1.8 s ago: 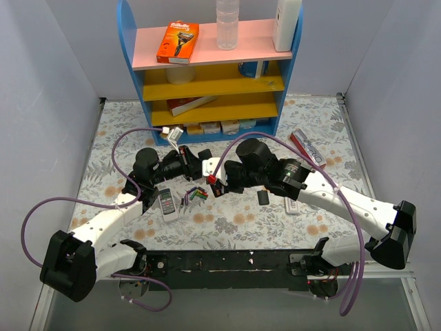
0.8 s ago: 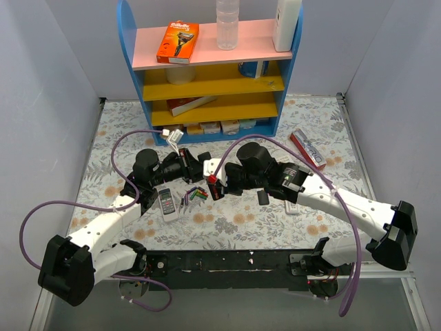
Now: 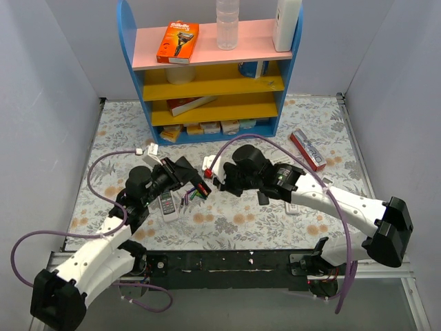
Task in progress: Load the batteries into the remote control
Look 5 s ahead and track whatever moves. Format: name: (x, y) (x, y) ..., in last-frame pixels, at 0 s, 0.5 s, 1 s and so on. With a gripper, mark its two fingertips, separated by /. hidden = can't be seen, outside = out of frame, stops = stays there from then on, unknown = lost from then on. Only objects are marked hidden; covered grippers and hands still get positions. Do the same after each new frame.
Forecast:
black remote control: (194, 177) (172, 181) (166, 183) (166, 183) (165, 183) (166, 183) (180, 184) (194, 182) (199, 178) stops
red and orange battery: (202, 190) (183, 192) (177, 194) (176, 195) (176, 195) (177, 194) (189, 196) (202, 194) (209, 190) stops
red and orange battery: (203, 194) (203, 194) (203, 194) (203, 194) (203, 194) (210, 198) (225, 196) (223, 180) (218, 182) (215, 186) (212, 187)
robot's left gripper: (194, 170)/(196, 169) (170, 175)/(173, 173) (164, 175)/(167, 174) (164, 177)/(166, 175) (163, 177)/(166, 175) (163, 176)/(166, 175) (180, 177)/(182, 176) (197, 175)/(198, 174) (201, 171)/(202, 170) stops
robot's right gripper: (217, 187)/(217, 185) (220, 193)/(222, 190) (212, 196)/(214, 193) (208, 195)/(210, 192) (205, 197)/(207, 194) (207, 195)/(207, 195) (235, 204)/(235, 204) (226, 179)/(226, 179) (223, 185)/(223, 185) (220, 188)/(220, 188) (218, 191)/(218, 191)

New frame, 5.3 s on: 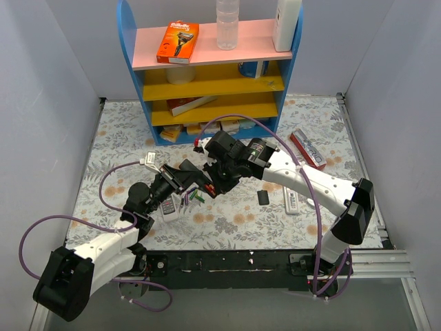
red and orange battery: (209, 190) (208, 190) (209, 193) (210, 194) (213, 195) (213, 197) hidden hidden hidden (208, 199) (208, 201)
red and orange battery: (212, 188) (210, 188) (211, 191) (212, 192) (216, 193) (215, 194) hidden hidden hidden hidden (210, 201)
robot's right gripper: (218, 191)/(218, 191) (216, 190)/(216, 190) (214, 192)/(217, 189) (210, 187)/(215, 181) (228, 197)/(228, 188) (224, 200)/(223, 193) (222, 202)/(221, 196) (221, 201)/(220, 198) (220, 199)/(220, 197) (219, 199)/(219, 198) (215, 203)/(215, 202)

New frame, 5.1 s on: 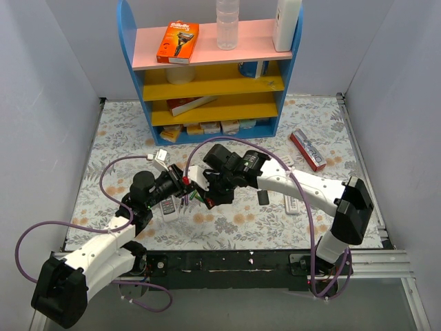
red and orange battery: (207, 201) (205, 200) (203, 196) (203, 196) (203, 197) (205, 196) (208, 193) (209, 191) hidden hidden hidden
red and orange battery: (210, 201) (208, 198) (206, 194) (205, 194) (205, 194) (207, 194) (210, 191) (211, 190) hidden hidden hidden
black battery cover: (263, 197) (263, 197) (263, 197) (263, 197) (263, 197) (256, 194) (232, 189) (216, 190) hidden hidden hidden
robot's left gripper: (204, 180)/(206, 180) (198, 177)/(200, 177) (194, 178)/(196, 177) (193, 178)/(195, 177) (193, 178)/(195, 177) (196, 178)/(198, 177) (201, 175)/(202, 174) (202, 172)/(203, 171) stops
robot's right gripper: (214, 204)/(214, 204) (211, 205)/(213, 198) (239, 190)/(256, 179) (257, 200)/(274, 197) (258, 201)/(270, 200) (260, 202)/(268, 200) (228, 186)/(236, 180) (216, 198)/(223, 190) (217, 199)/(224, 191) (214, 196)/(221, 189) (214, 197)/(220, 189)

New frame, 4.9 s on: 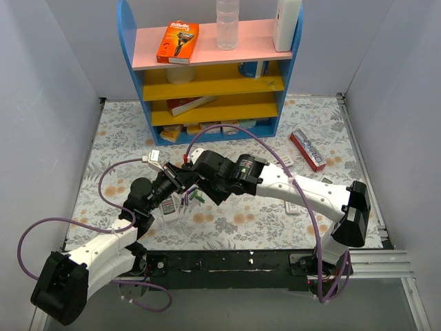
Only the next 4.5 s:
black remote control: (199, 180) (199, 180) (200, 179) (203, 179) (212, 179) (252, 188) (273, 199) stops
black battery cover: hidden hidden hidden hidden hidden (259, 200) (276, 210) stops
robot's left gripper: (203, 172)/(204, 171) (204, 172)/(204, 171) (205, 171)/(205, 170) (210, 174)/(211, 173) (213, 173)/(214, 172) (196, 166)/(210, 159) (164, 160)/(186, 152) (135, 151)/(161, 142) (89, 141)/(118, 127) (85, 141)/(113, 126)
robot's right gripper: (214, 197)/(221, 189) (213, 196)/(220, 188) (213, 193)/(220, 185) (208, 192)/(221, 177) (209, 188)/(217, 180) (249, 195)/(258, 190) (269, 205)/(279, 203) (265, 195)/(283, 193) (304, 138)/(331, 140) (336, 145)/(366, 150)

